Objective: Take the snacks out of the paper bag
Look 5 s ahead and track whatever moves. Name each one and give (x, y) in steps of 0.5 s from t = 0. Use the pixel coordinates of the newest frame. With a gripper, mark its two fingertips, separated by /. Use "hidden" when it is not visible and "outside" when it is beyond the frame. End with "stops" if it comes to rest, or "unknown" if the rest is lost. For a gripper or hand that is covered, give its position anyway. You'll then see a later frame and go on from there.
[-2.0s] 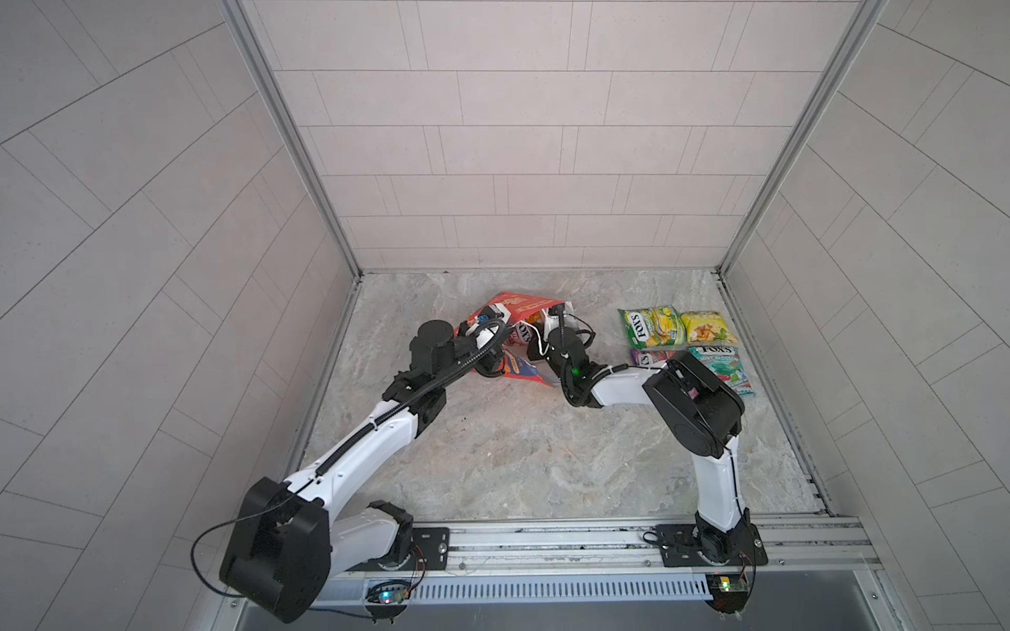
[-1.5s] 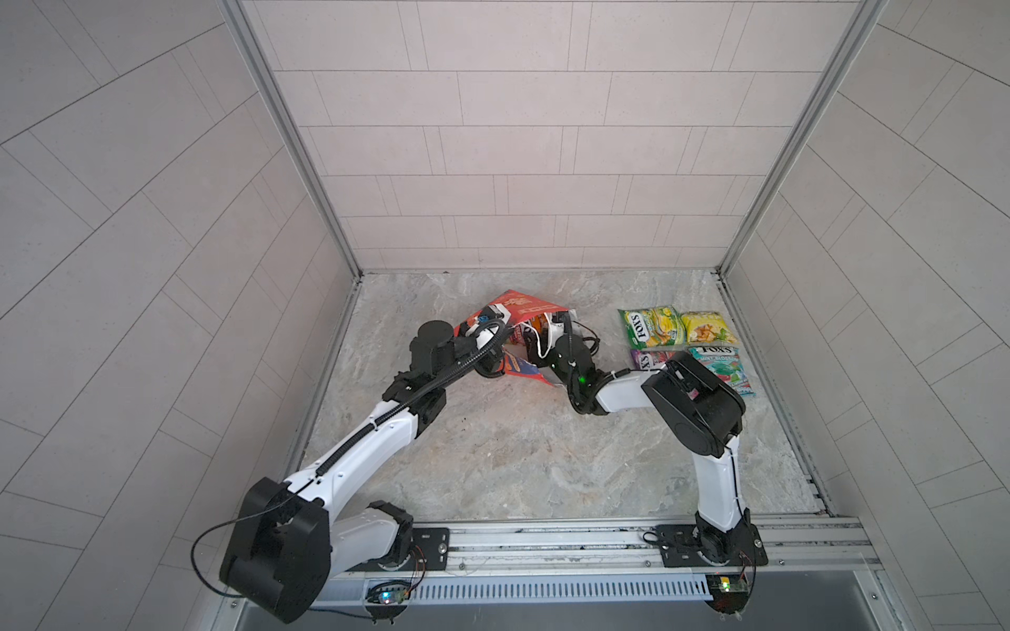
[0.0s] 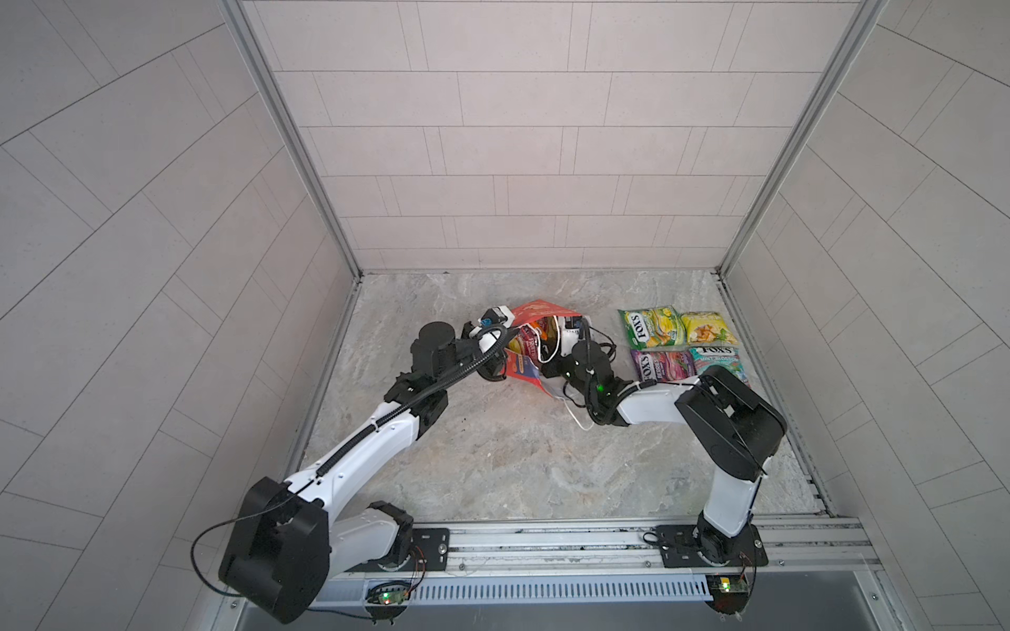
orange and pink candy packet: (526, 347) (529, 351) (532, 355) (537, 367) (548, 371) (577, 345) (622, 297) (631, 293) (617, 304) (601, 319) (597, 322)
right gripper: (538, 357)/(537, 361) (546, 355)/(544, 360) (554, 353)/(552, 358) (556, 367)/(554, 372) (571, 372)/(570, 377) (601, 349)/(599, 353) (645, 304)/(644, 309) (650, 292)/(649, 297) (634, 300)/(633, 305) (619, 312)/(617, 316) (613, 315)/(611, 320)

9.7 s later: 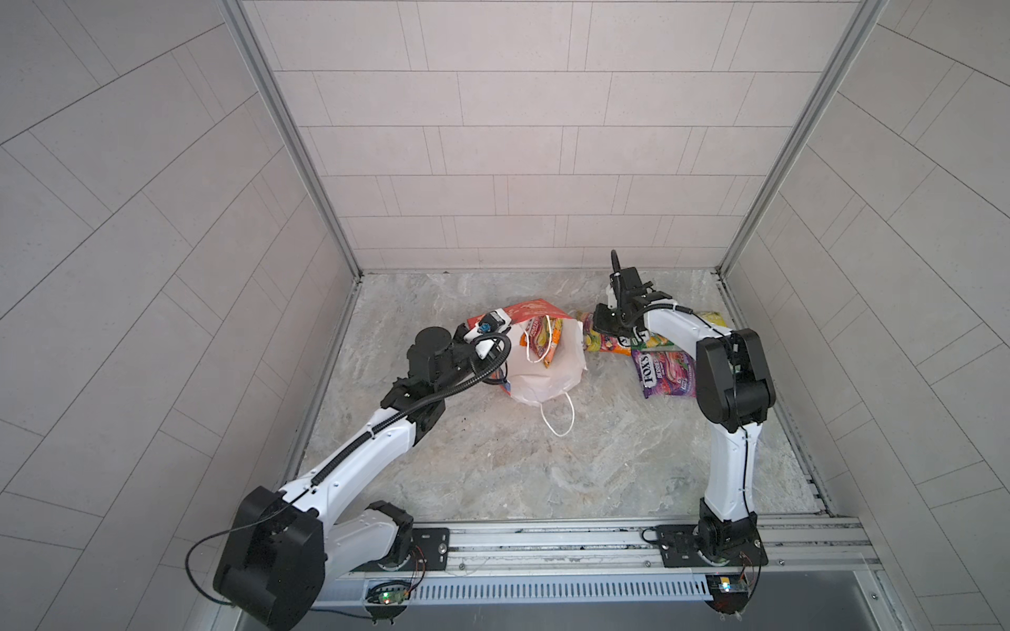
left gripper: (513, 327)/(510, 331) (513, 325)/(510, 330) (514, 323)/(511, 328) (518, 322)/(515, 327) (525, 323)/(522, 328) (528, 323)/(525, 328) (532, 326)/(528, 331) (534, 331)/(531, 336) stops
right gripper: (595, 315)/(595, 330) (595, 314)/(594, 329) (590, 320)/(591, 335) (564, 346)/(568, 360) (546, 359)/(551, 372) (539, 349)/(542, 363) (540, 345)/(543, 359) (541, 342)/(542, 357) (538, 339)/(539, 354) (544, 340)/(544, 358) (554, 346)/(554, 366)

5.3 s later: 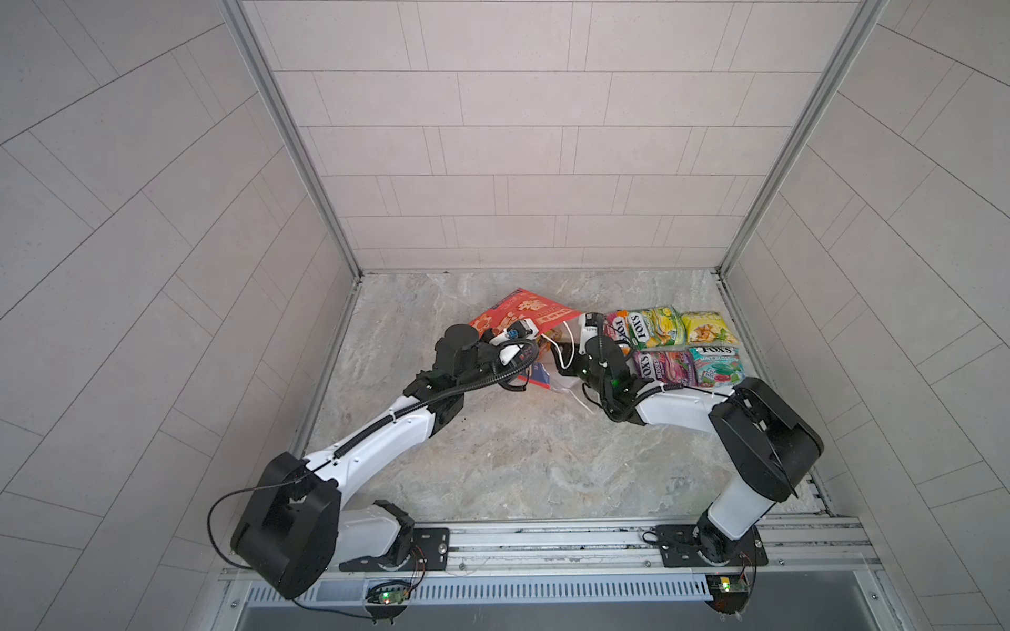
red paper bag: (530, 339) (529, 338) (526, 340) (518, 352) (513, 364) (508, 375) (508, 368) (520, 353) (523, 352) (528, 349) (532, 345)
left gripper: (540, 336)/(537, 341) (540, 335)/(537, 340) (540, 335)/(537, 340) (542, 338)/(539, 343) (546, 343)/(543, 347) (551, 347)/(548, 352) stops
right gripper: (555, 345)/(555, 366) (550, 347)/(552, 364) (545, 348)/(548, 362) (542, 345)/(542, 357) (543, 349)/(543, 361) (544, 355)/(544, 368) (544, 360)/(545, 370) (551, 358)/(552, 368) (553, 379)/(556, 391) (546, 368)/(549, 381) (546, 362)/(548, 374)

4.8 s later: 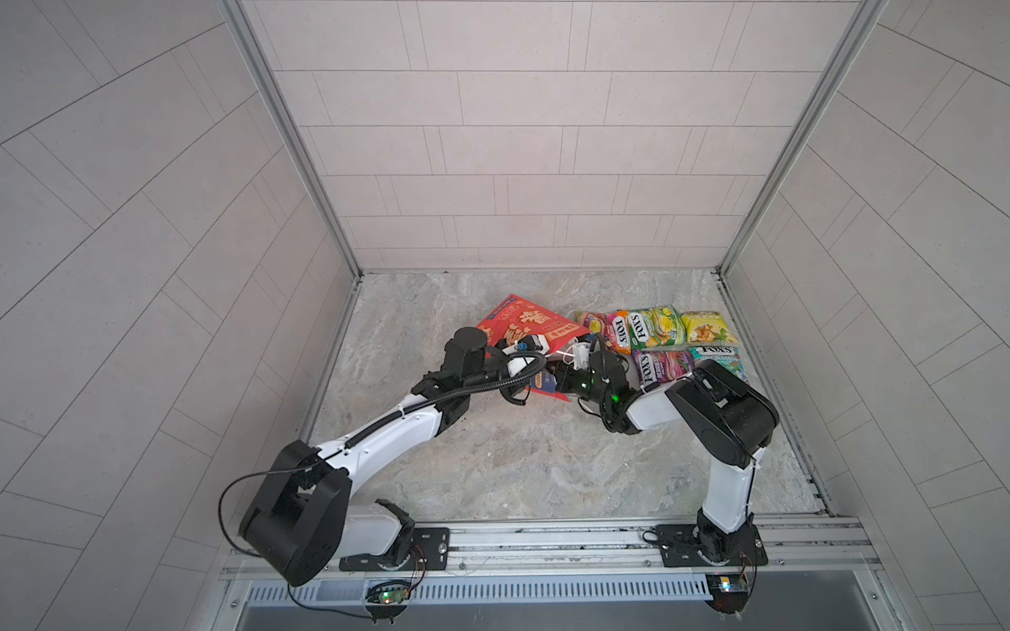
red paper bag: (532, 345) (532, 345) (531, 347) (525, 357) (517, 375) (517, 373) (522, 360) (517, 354) (510, 349) (509, 340) (513, 334)
orange and pink candy packet: hidden hidden hidden hidden hidden hidden hidden hidden (557, 364) (568, 347) (590, 324)
left gripper: (549, 353)/(546, 358) (549, 358)/(546, 363) (550, 359)/(547, 364) (559, 363)/(556, 368) (564, 368)/(561, 372) (564, 366)/(561, 371) (562, 362)/(559, 367) (556, 353)/(552, 358) (548, 344)/(545, 349) (542, 332)/(539, 337) (531, 319)/(528, 323)
right gripper: (546, 363)/(548, 375) (546, 361)/(548, 372) (546, 362)/(548, 372) (548, 368)/(549, 377) (548, 373)/(548, 380) (553, 369)/(553, 374) (561, 361)/(561, 366) (566, 357)/(566, 362) (571, 354)/(571, 359) (572, 333)/(572, 337) (600, 308)/(600, 312)

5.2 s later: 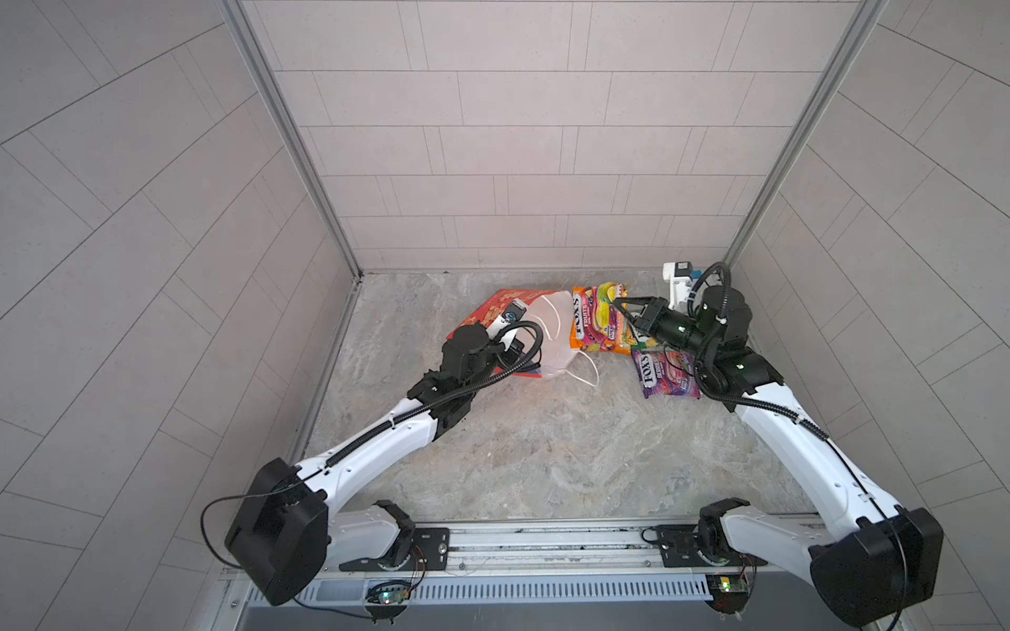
red paper bag: (514, 333) (521, 307) (487, 315) (498, 314) (537, 306) (530, 308) (514, 312) (507, 315) stops
orange and pink candy packet: (598, 317) (664, 288) (632, 330) (596, 374) (593, 375) (590, 378) (586, 381) (589, 381) (597, 380) stops
left gripper: (527, 314)/(524, 319) (500, 295)/(497, 299) (479, 291)/(476, 296) (490, 293)/(486, 302) (512, 288)/(503, 311) (501, 296)/(494, 315) (487, 303)/(484, 319) (484, 306)/(476, 315) (489, 306)/(470, 308) (475, 312)/(454, 316) (457, 331)/(432, 333)
right gripper: (612, 300)/(612, 304) (673, 275)/(672, 280) (639, 311)/(638, 315) (600, 349)/(600, 354) (597, 350)/(597, 355) (598, 354)/(598, 359) (599, 358)/(599, 363) (605, 359)/(605, 364) (614, 358)/(614, 363) (618, 357)/(618, 362) (622, 355)/(622, 361)

